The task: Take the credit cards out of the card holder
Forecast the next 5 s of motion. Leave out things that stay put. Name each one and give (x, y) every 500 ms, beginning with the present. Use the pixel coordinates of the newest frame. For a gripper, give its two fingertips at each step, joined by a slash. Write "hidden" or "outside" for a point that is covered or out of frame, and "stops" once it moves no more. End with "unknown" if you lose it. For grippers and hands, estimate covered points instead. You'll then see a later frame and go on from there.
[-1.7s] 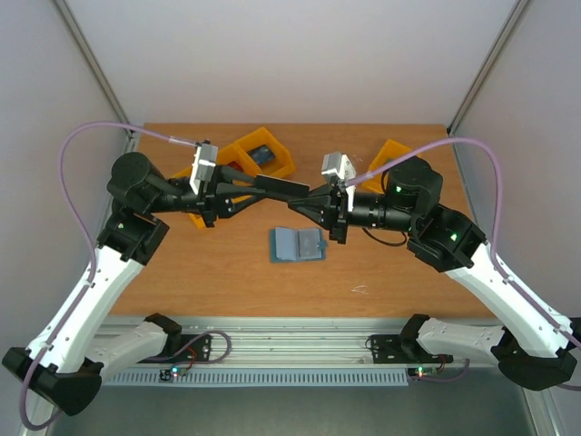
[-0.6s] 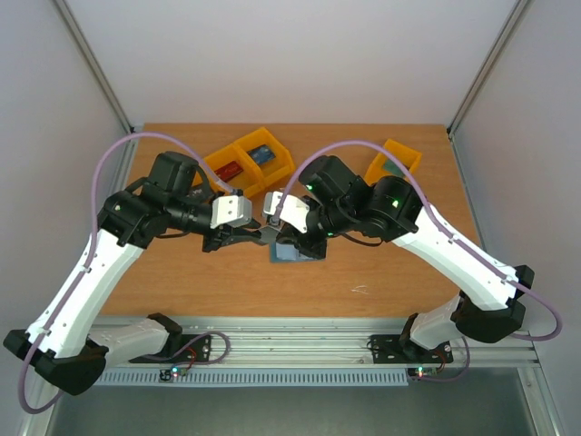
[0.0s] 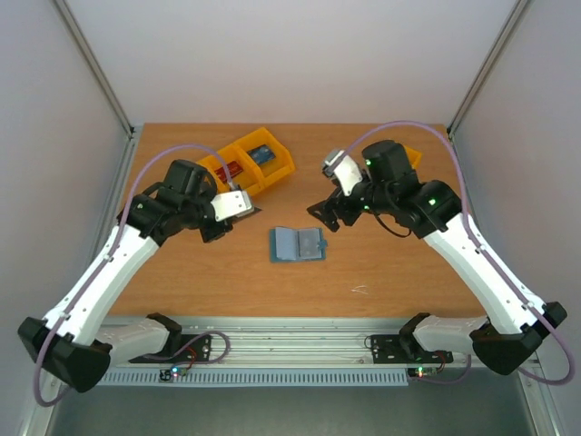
black credit card: (245, 214) (209, 199) (198, 193) (196, 193) (196, 193) (196, 193) (196, 193) hidden hidden (195, 193) (195, 193)
robot's left gripper: (238, 217)/(238, 217) (194, 190)/(194, 190) (192, 177)/(192, 177) (188, 185)/(188, 185) (188, 184)/(188, 184) (190, 183)/(193, 192) (189, 180)/(196, 200) (195, 142)/(216, 160) (235, 214)/(256, 217) (256, 238)/(282, 241) (263, 244)/(289, 246)
robot's right gripper: (312, 217)/(327, 179) (316, 197)/(334, 165) (318, 192)/(334, 163) (316, 194)/(331, 164) (317, 194)/(332, 164) (318, 194)/(332, 163) (318, 193)/(333, 162) (320, 188)/(343, 175) (319, 222)/(343, 216) (319, 239)/(342, 236) (312, 241)/(328, 239)

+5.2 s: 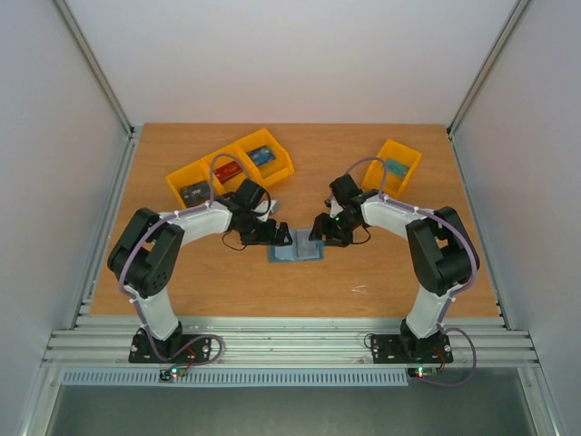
blue card holder: (296, 245) (301, 245) (303, 245) (301, 245) (297, 245) (303, 232) (308, 212) (309, 193) (307, 181) (297, 171) (292, 178)
black VIP card: hidden (314, 247) (314, 247) (312, 246) (308, 247) (309, 238) (310, 219) (309, 202) (308, 191) (305, 182) (310, 194)
robot's left gripper: (267, 242)/(292, 244) (278, 242)/(290, 244) (279, 243)/(290, 244) (279, 243)/(290, 244) (274, 240)/(292, 244) (265, 210)/(287, 220) (277, 216)/(295, 230) (287, 187)/(298, 228) (299, 185)/(305, 201) (292, 192)/(293, 193) (289, 193)/(289, 194)
robot's right gripper: (310, 242)/(323, 241) (303, 239)/(313, 239) (297, 241)/(308, 241) (293, 243)/(298, 243) (295, 242)/(295, 242) (301, 226)/(301, 226) (308, 209)/(308, 209) (311, 184)/(311, 184) (306, 180)/(306, 180) (310, 189)/(335, 172) (314, 220)/(327, 182)

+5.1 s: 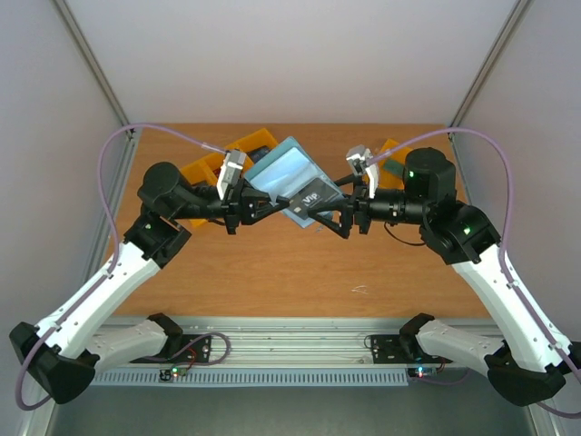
blue card holder: (292, 182) (295, 188) (306, 193) (292, 211) (290, 218) (290, 227) (301, 236) (296, 213) (296, 209) (295, 213) (297, 219)
black VIP card: (311, 198) (311, 201) (316, 202) (303, 220) (299, 226) (296, 234) (301, 240) (302, 224) (304, 218) (301, 224) (302, 231)
robot's left gripper: (288, 200)/(288, 201) (287, 191)/(285, 211) (259, 169)/(264, 189) (289, 218)/(291, 228) (286, 226)/(286, 238) (283, 213)/(283, 223) (285, 220)/(285, 230) (276, 204)/(276, 219) (290, 219)/(291, 229) (290, 217)/(291, 224) (290, 227)/(290, 227)
robot's right gripper: (311, 219)/(321, 184) (314, 206)/(314, 205) (321, 204)/(322, 203) (300, 226)/(300, 225) (299, 233)/(299, 232) (297, 241)/(297, 240) (305, 245)/(305, 244) (305, 226)/(305, 225) (305, 223)/(305, 222) (302, 229)/(302, 228) (304, 240)/(306, 225)

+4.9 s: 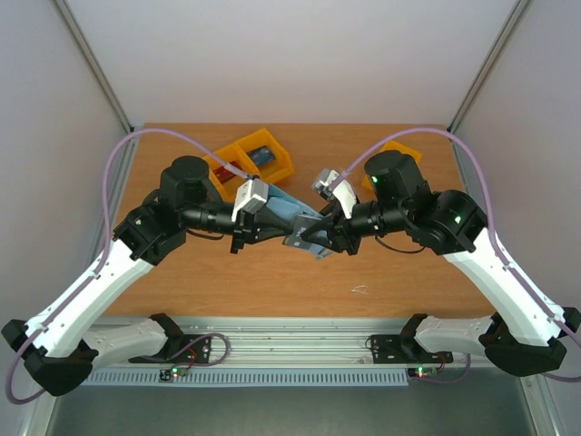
blue card holder: (298, 220) (291, 216) (302, 221) (325, 221) (301, 252) (304, 260) stops
black VIP card: (302, 232) (297, 224) (283, 221) (259, 197) (258, 205) (266, 216) (274, 239) (279, 237) (303, 195) (298, 183) (282, 190)
robot's left gripper: (291, 229)/(291, 229) (285, 221)/(285, 221) (276, 226)/(276, 226) (252, 198)/(252, 198) (250, 206)/(250, 206) (257, 215)/(257, 215) (264, 243)/(264, 243) (261, 223)/(265, 245) (283, 194)/(289, 222) (298, 187)/(298, 190) (287, 189)/(287, 189)
robot's right gripper: (304, 238)/(305, 226) (307, 235)/(307, 234) (315, 241)/(316, 240) (335, 232)/(336, 231) (307, 258)/(310, 258) (328, 231)/(350, 220) (282, 255)/(284, 232) (287, 229)/(287, 229) (308, 194)/(308, 194) (305, 186)/(305, 186) (305, 174)/(330, 185)

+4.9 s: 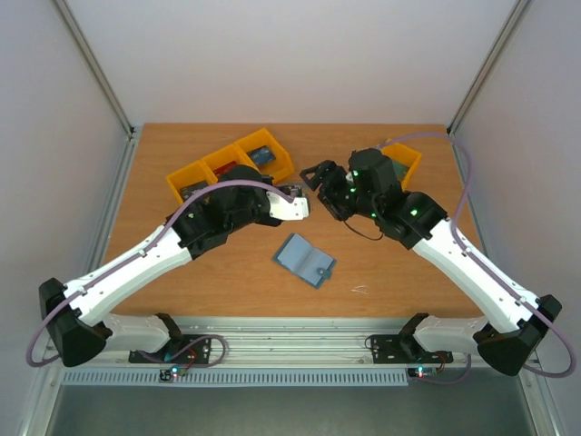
black VIP card: (290, 190) (216, 195) (199, 195) (197, 194) (197, 194) (197, 197) (196, 196) stops
robot's left gripper: (292, 188)/(292, 188) (214, 187)/(214, 187) (200, 190)/(200, 190) (197, 183)/(197, 183) (197, 186)/(197, 186) (198, 189)/(200, 197) (197, 180)/(203, 194) (166, 131)/(202, 149) (159, 196)/(196, 205) (172, 219)/(205, 223) (175, 205)/(207, 207)
robot's right gripper: (300, 178)/(322, 189) (347, 156)/(381, 161) (344, 158)/(375, 162) (346, 161)/(377, 164) (348, 162)/(379, 165) (348, 162)/(379, 165) (348, 163)/(379, 166) (387, 173)/(428, 169) (393, 205)/(428, 201) (395, 214)/(428, 212) (383, 199)/(415, 192)

